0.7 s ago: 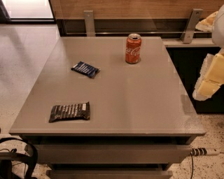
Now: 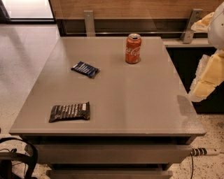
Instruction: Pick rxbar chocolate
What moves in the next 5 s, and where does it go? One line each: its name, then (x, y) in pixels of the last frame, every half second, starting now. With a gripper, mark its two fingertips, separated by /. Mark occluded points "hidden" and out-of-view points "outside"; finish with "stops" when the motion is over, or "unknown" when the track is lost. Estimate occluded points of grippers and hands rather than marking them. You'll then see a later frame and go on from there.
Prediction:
robot gripper: (192, 28)/(191, 98) (172, 38)/(174, 105) (153, 49)/(156, 112) (137, 60)/(143, 115) (131, 64)/(137, 117) (124, 66)/(128, 117) (113, 68)/(114, 118) (104, 69)/(103, 118) (98, 73)/(93, 122) (93, 77)/(85, 125) (89, 83)/(80, 127)

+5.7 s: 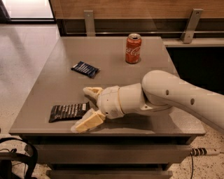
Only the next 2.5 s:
black chocolate RXBAR: (70, 112) (71, 112) (71, 112) (71, 112) (72, 105) (73, 95)
robot gripper: (84, 90)/(73, 130) (78, 99)/(72, 119) (75, 102)/(71, 114) (73, 106)/(71, 114) (73, 100)/(72, 106) (73, 90)/(74, 94)

